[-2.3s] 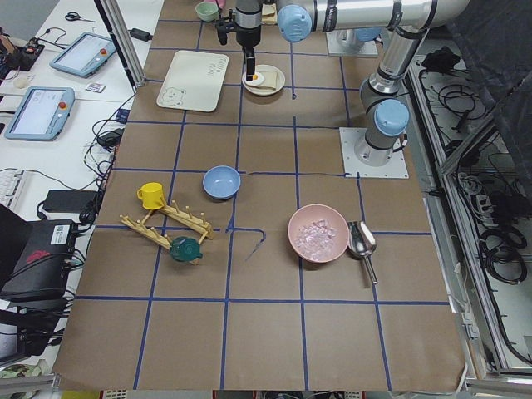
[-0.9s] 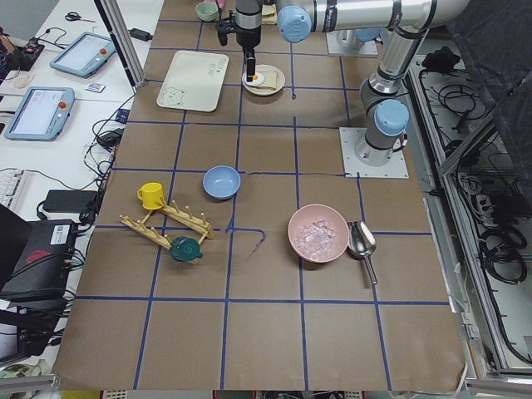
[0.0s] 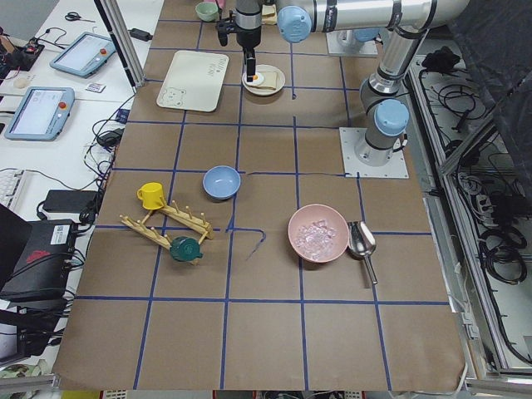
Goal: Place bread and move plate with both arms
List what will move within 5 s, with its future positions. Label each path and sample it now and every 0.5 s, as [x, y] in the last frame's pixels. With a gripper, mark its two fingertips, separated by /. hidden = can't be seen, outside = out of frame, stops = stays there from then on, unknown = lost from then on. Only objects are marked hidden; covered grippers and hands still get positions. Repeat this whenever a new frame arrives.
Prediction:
robot's right gripper: outside outside [255, 0]/outside [264, 17]/[263, 5] [267, 19]/[265, 11] [265, 15]/[263, 9] [269, 17]/[266, 12] [269, 17]/[268, 14] [268, 15]/[268, 15] [267, 11]/[266, 10] outside

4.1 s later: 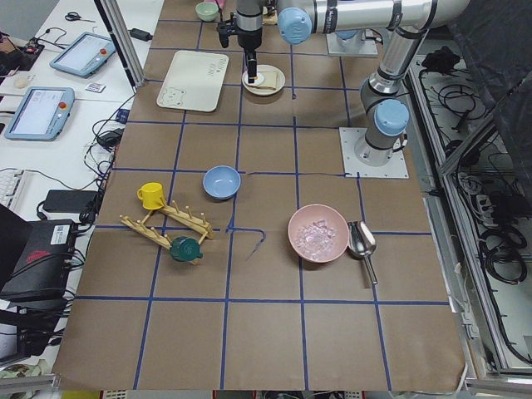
top bread slice: [266, 9] hidden hidden hidden [264, 13] [264, 38] [264, 62] [265, 73] stops
robot's right gripper: [268, 15]/[268, 14] [266, 10]/[265, 9] outside [243, 7]/[243, 6] [252, 44]/[252, 43] [264, 72]/[264, 72] [269, 78]/[269, 77] [270, 78]/[270, 78] [269, 82]/[269, 74] [259, 70]/[261, 58] [246, 18]/[246, 7]

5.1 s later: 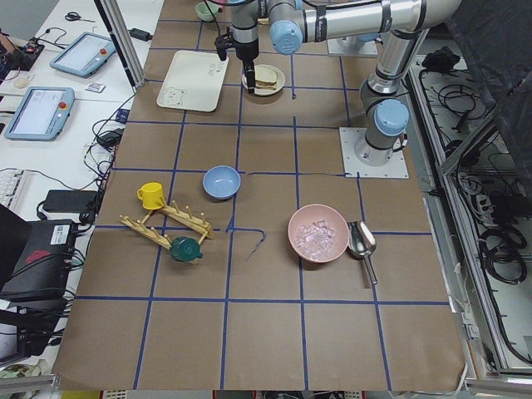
round cream plate: [263, 80] [263, 80] [263, 80] [263, 80] [263, 80] [263, 80] [258, 77] [251, 73] [240, 68] [225, 63] [210, 60]
robot's left gripper: [252, 94]/[249, 78] [252, 85]/[251, 68] [255, 93]/[253, 77] [256, 96]/[255, 81] [255, 101]/[256, 85] [257, 101]/[257, 91] [257, 98]/[257, 96] [251, 91]/[251, 90] [242, 84]/[242, 83] [229, 79]/[229, 78] [207, 79]/[207, 78]
robot's right gripper: [245, 9]/outside outside outside outside stops

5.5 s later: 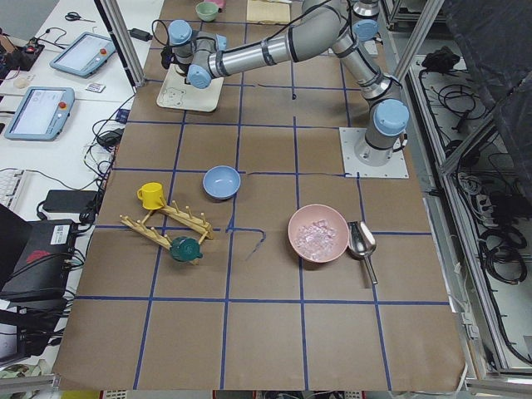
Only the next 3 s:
robot's left gripper: [192, 83]/[192, 83] [191, 90]/[192, 84] [191, 92]/[192, 74] [196, 81]/[197, 63] [215, 78]/[215, 60] [240, 76]/[239, 58] [255, 75]/[254, 58]

